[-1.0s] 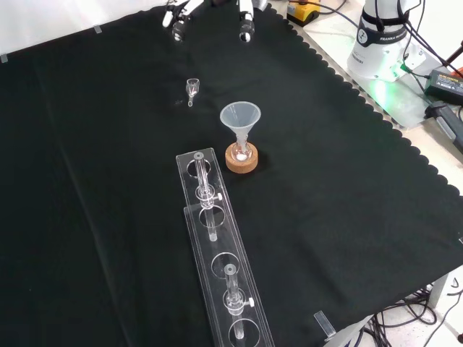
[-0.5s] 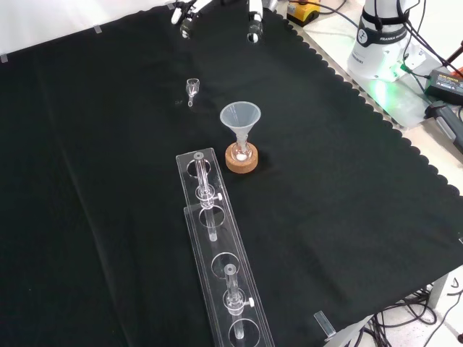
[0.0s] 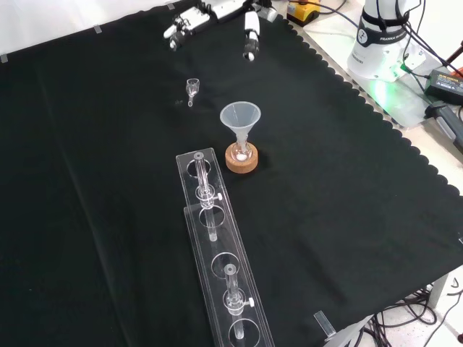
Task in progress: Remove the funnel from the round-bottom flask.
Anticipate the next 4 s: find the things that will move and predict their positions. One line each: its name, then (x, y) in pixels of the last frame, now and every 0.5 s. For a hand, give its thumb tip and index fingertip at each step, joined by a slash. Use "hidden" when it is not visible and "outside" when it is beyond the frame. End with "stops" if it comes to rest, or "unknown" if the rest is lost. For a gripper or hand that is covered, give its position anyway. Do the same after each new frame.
translucent plastic funnel: (240, 121) (240, 121) (240, 121) (240, 121) (240, 121) (240, 121) (239, 121) (239, 113) (234, 76)
white five-fingered robot hand: (250, 59)/(174, 49) (255, 95)/(185, 90) (264, 112)/(192, 108) (271, 139)/(200, 133) (266, 145)/(197, 136) (263, 143)/(198, 132) (256, 140)/(204, 131) (253, 130)/(214, 117) (249, 96)/(207, 80)

